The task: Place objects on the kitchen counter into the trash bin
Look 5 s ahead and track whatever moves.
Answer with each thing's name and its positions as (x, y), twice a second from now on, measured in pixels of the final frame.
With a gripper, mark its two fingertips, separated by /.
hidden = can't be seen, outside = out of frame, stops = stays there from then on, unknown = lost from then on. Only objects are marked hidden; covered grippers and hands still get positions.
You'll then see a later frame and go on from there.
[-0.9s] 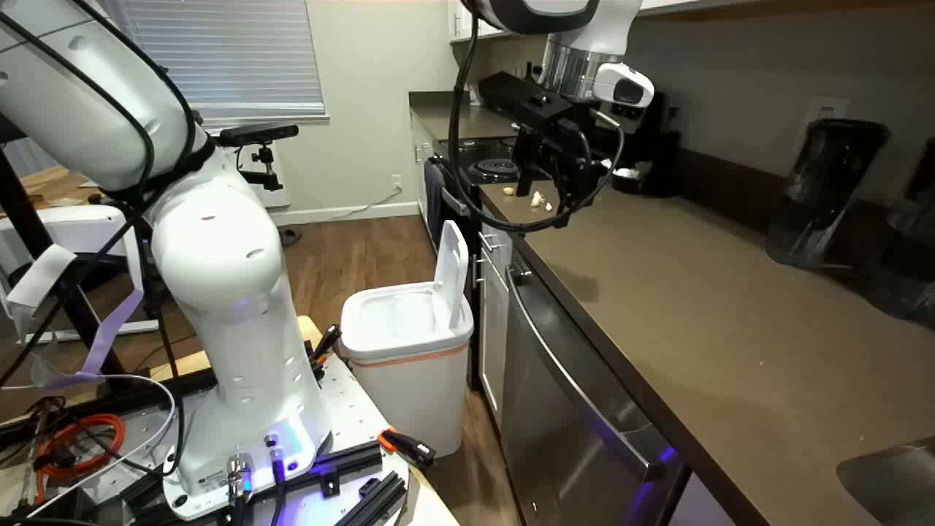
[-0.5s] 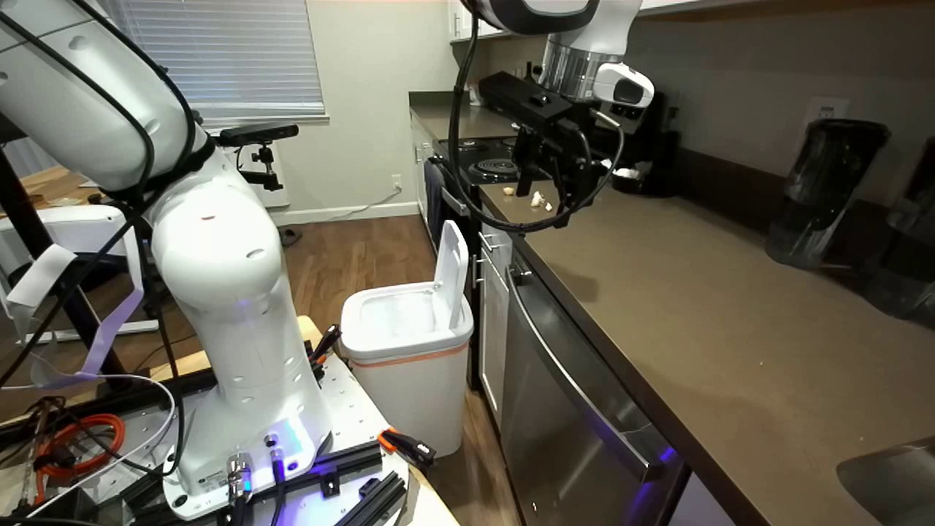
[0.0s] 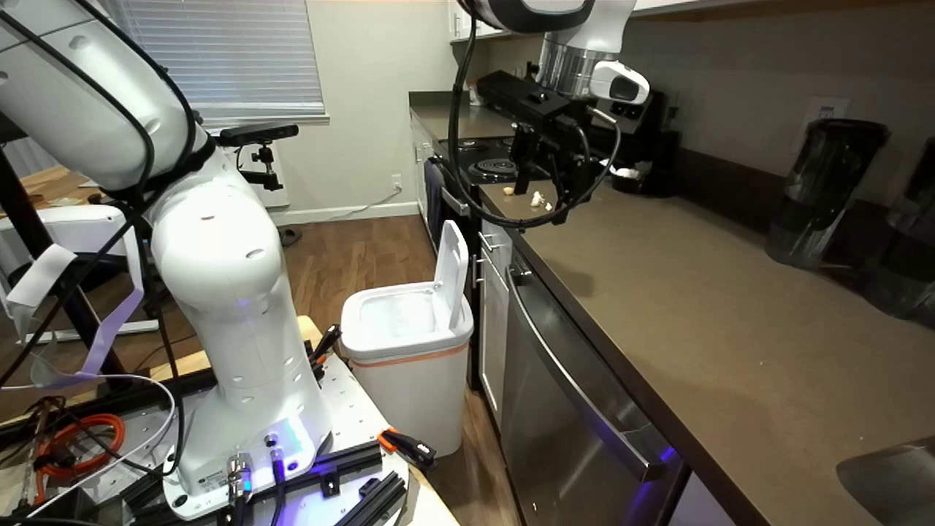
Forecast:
small popcorn piece: (548, 206) (548, 206) (548, 206) (548, 206) (548, 206) (548, 206) (548, 206) (548, 206) (532, 202) (508, 196) (484, 189)
black robot gripper: (558, 224)/(519, 194) (564, 182)/(525, 168) (574, 177)/(537, 166) (584, 175)/(550, 165) (577, 178)/(547, 169) (571, 192)/(544, 182) (565, 202)/(544, 192) (559, 208)/(545, 200) (539, 206)/(529, 199) (513, 198)/(505, 194) (487, 191)/(481, 188)

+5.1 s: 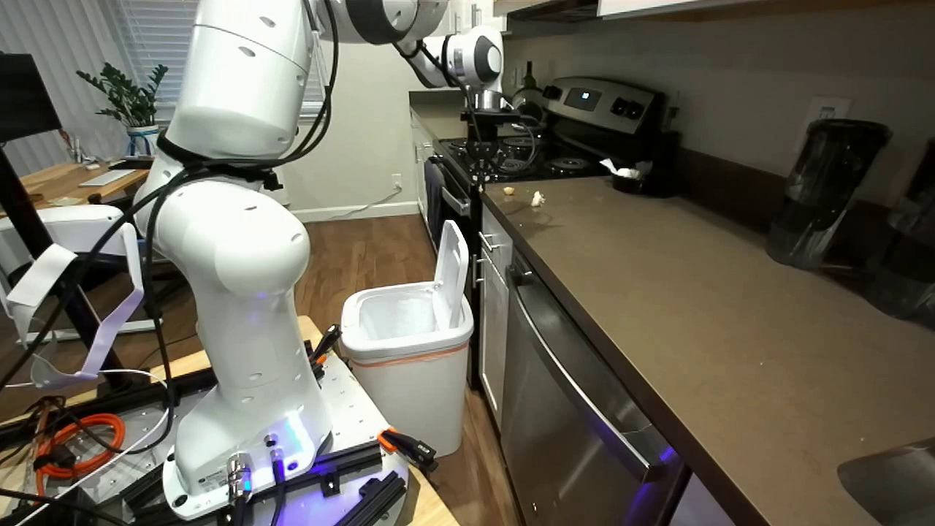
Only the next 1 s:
small popcorn piece: (481, 188) (461, 179) hidden
black robot gripper: (484, 190)/(478, 187) (464, 180)/(458, 177) (451, 177)/(435, 171)

